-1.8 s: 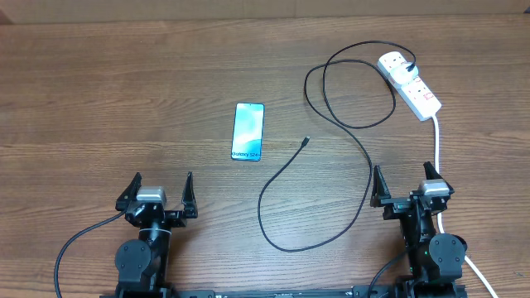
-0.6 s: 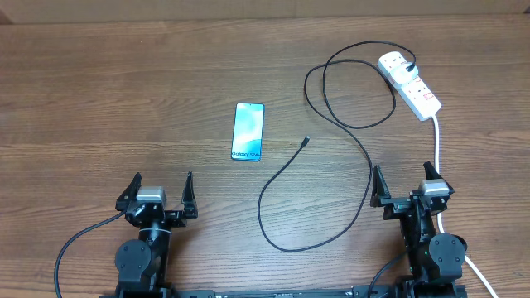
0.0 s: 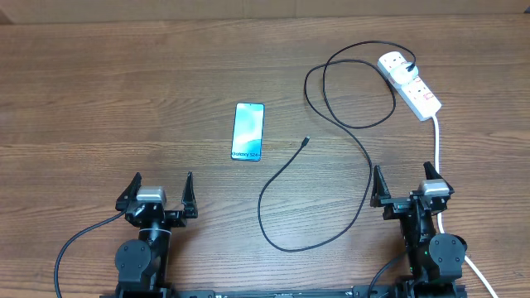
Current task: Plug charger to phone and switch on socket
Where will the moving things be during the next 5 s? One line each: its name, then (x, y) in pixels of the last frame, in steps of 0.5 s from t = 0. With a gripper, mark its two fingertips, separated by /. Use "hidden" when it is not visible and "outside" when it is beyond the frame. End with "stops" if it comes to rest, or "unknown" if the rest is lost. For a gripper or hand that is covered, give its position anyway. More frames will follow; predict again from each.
robot's left gripper: (141, 174)/(186, 175) (141, 174)/(186, 175) (141, 174)/(186, 175) (171, 170)/(209, 179) (179, 164)/(208, 186) (153, 152)/(191, 169) (191, 123)/(227, 129) (204, 127)/(251, 126) (217, 131)/(261, 129) (210, 129)/(254, 129) (219, 119)/(261, 117)

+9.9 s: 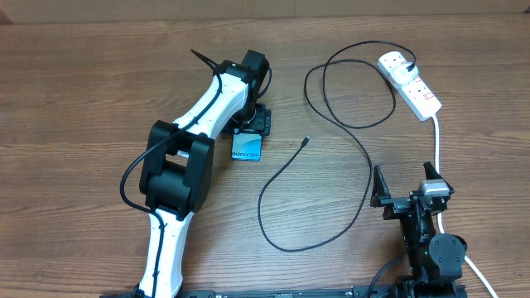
Galaxy phone with blue screen: (248, 132) (248, 132) (248, 132) (250, 136) (270, 127) (271, 107) (271, 93) (272, 89) (272, 89) (274, 89) (281, 91)
robot's left gripper: (233, 132)/(261, 133) (234, 132)/(260, 133) (234, 132)/(260, 133) (237, 140)/(262, 138) (263, 134)/(283, 120) (267, 113)/(277, 91) (270, 103)/(274, 77) (271, 99)/(273, 74) (271, 99)/(273, 73) (272, 100)/(275, 74) (278, 103)/(281, 77)
robot's right gripper: (379, 168)/(425, 163) (378, 168)/(425, 163) (379, 168)/(425, 163) (379, 168)/(425, 163) (378, 168)/(425, 163) (378, 168)/(425, 163) (378, 168)/(425, 163) (359, 195)/(391, 162) (366, 168)/(400, 148) (315, 158)/(337, 154) (267, 132)/(313, 130)

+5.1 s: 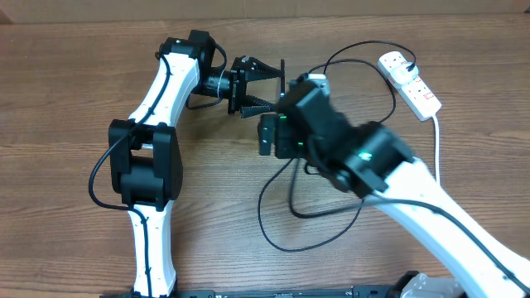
robot's right gripper: (263, 129)/(310, 128) (264, 109)/(306, 116) (272, 105)/(301, 111) (272, 102)/(295, 107) (272, 104)/(289, 108) (274, 104)/(287, 107) (275, 104)/(285, 106) (277, 105)/(284, 106) (279, 105)/(283, 105) (283, 105)/(283, 105) (292, 98)/(292, 98)

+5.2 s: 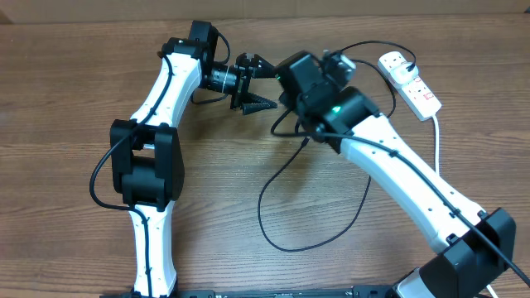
Galaxy phone with blue screen: hidden hidden hidden (298, 94) (295, 93) (292, 92) (292, 92) (291, 91) (285, 89) (267, 97) (225, 81)
robot's left gripper: (278, 102)/(286, 77) (279, 99)/(285, 77) (280, 97)/(284, 79) (281, 94)/(284, 81) (281, 93)/(284, 82) (281, 92)/(284, 82) (281, 92)/(284, 82) (282, 88)/(283, 87) (281, 88)/(281, 88) (266, 95)/(266, 95) (227, 73)/(228, 73)
robot's right gripper: (305, 93)/(305, 93) (298, 89)/(298, 89) (291, 94)/(291, 94) (291, 97)/(291, 97) (287, 95)/(287, 95) (284, 95)/(284, 95) (285, 94)/(285, 95) (283, 92)/(283, 95) (275, 79)/(284, 110) (298, 102)/(336, 128) (310, 109)/(350, 133)

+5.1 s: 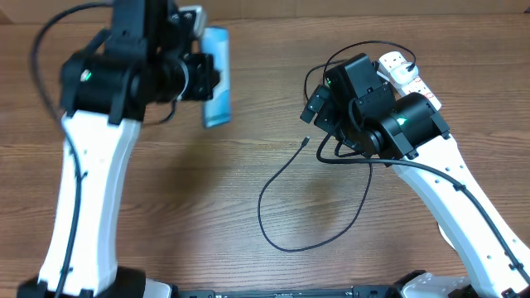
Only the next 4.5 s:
Galaxy phone with blue screen: (215, 77) (194, 99) (196, 99) stops
robot's left gripper: (211, 79)/(211, 79) (192, 100)/(192, 100) stops
robot's right gripper: (310, 109)/(351, 132) (294, 137)/(335, 149) (297, 132)/(326, 142) (302, 136)/(319, 144) (302, 138)/(314, 143) (303, 143)/(315, 148) (295, 145)/(306, 149) (300, 146)/(311, 150) (302, 148)/(309, 151) (302, 145)/(306, 147)

